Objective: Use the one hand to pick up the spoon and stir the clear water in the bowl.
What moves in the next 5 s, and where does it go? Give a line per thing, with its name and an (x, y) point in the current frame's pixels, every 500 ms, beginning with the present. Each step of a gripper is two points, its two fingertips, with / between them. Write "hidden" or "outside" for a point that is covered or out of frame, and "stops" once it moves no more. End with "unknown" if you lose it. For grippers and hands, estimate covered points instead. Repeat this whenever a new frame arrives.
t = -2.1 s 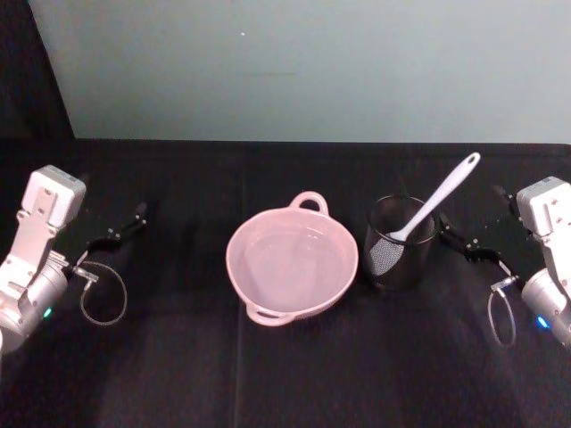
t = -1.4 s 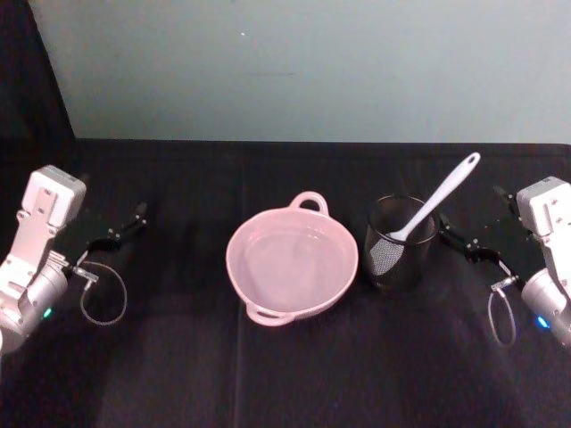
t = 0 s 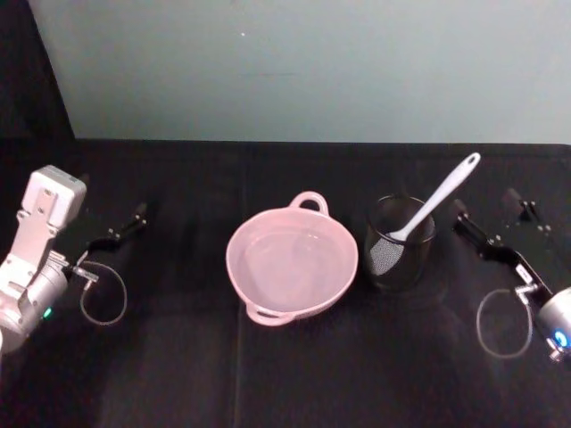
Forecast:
white silicone spatula spoon: (422, 216) (422, 216) (422, 216) (422, 215) (421, 211) (417, 177) (415, 170) (413, 163) (403, 162) (353, 145) (310, 187)
robot's right gripper: (453, 206)/(504, 194) (444, 171)/(475, 180) (437, 165)/(458, 175) (445, 169)/(454, 173) (451, 161)/(455, 162) (426, 127)/(432, 124) (412, 110)/(418, 106) (412, 111)/(419, 107) (408, 106)/(415, 102) (345, 95)/(351, 89) (288, 151)/(294, 146)

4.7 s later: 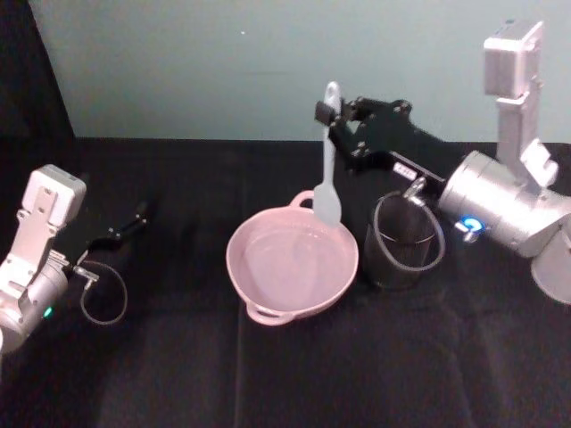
white silicone spatula spoon: (329, 159) (297, 206) (279, 213) (296, 196) (294, 202) (268, 220) (279, 211) (321, 195) (312, 212) (263, 227) (267, 203)
robot's right gripper: (318, 112)/(324, 107) (278, 174)/(283, 168) (262, 171)/(267, 167) (291, 146)/(297, 142) (309, 156)/(315, 152) (258, 188)/(263, 183) (252, 166)/(257, 161) (316, 150)/(322, 146) (301, 169)/(307, 164) (242, 184)/(247, 179) (252, 158)/(257, 154)

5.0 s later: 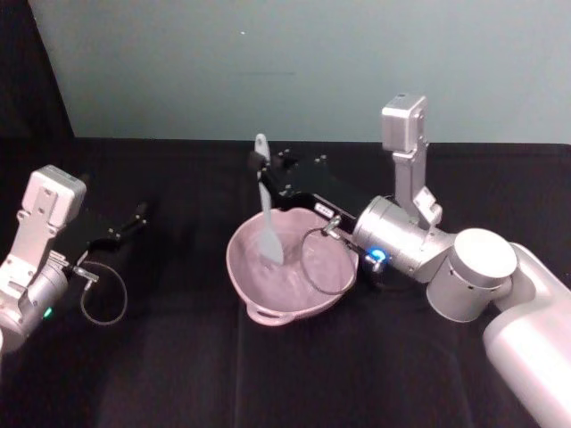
white silicone spatula spoon: (267, 203) (294, 204) (299, 211) (262, 214) (282, 196) (300, 196) (283, 213) (259, 209) (294, 195) (303, 207) (273, 211)
robot's right gripper: (252, 158)/(257, 154) (312, 144)/(317, 141) (287, 166)/(292, 162) (235, 174)/(240, 169) (269, 143)/(275, 140) (313, 142)/(319, 138) (271, 167)/(277, 163) (241, 164)/(247, 160) (280, 145)/(285, 141) (296, 161)/(302, 156) (248, 173)/(254, 169)

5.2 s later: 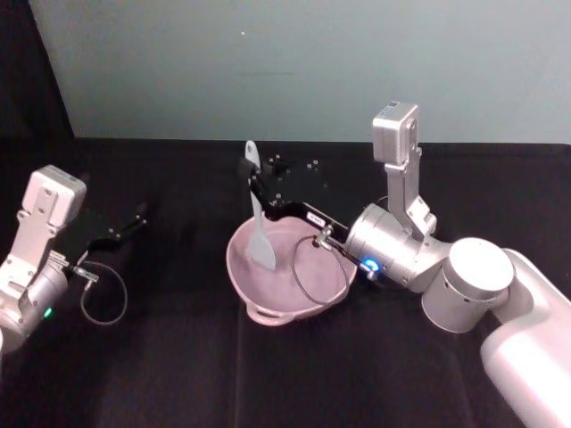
white silicone spatula spoon: (258, 210) (283, 189) (313, 195) (275, 222) (251, 209) (302, 185) (277, 205) (294, 186) (337, 142) (416, 137) (415, 181)
robot's right gripper: (241, 165)/(247, 160) (271, 142)/(276, 138) (304, 148)/(309, 144) (253, 180)/(259, 175) (232, 162)/(237, 157) (289, 139)/(295, 135) (276, 160)/(282, 156) (250, 167)/(256, 162) (326, 92)/(333, 87) (419, 83)/(427, 79) (426, 131)/(433, 129)

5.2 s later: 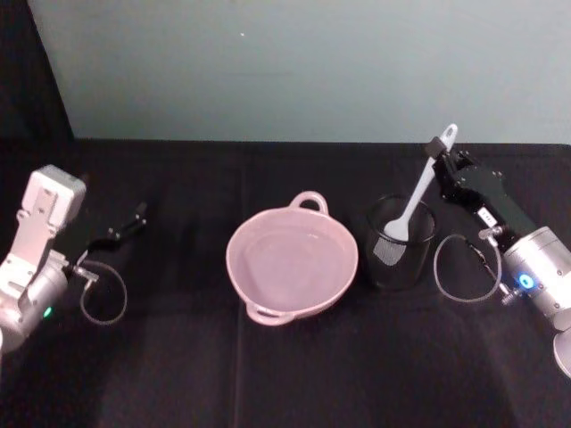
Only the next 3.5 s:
white silicone spatula spoon: (415, 199) (420, 207) (424, 214) stops
robot's right gripper: (432, 145)/(438, 144) (443, 155)/(447, 155) (449, 162)/(465, 165) (449, 185)/(484, 188) (475, 250)/(523, 240) (455, 223)/(505, 204) (450, 212)/(500, 193) (451, 213)/(501, 194)

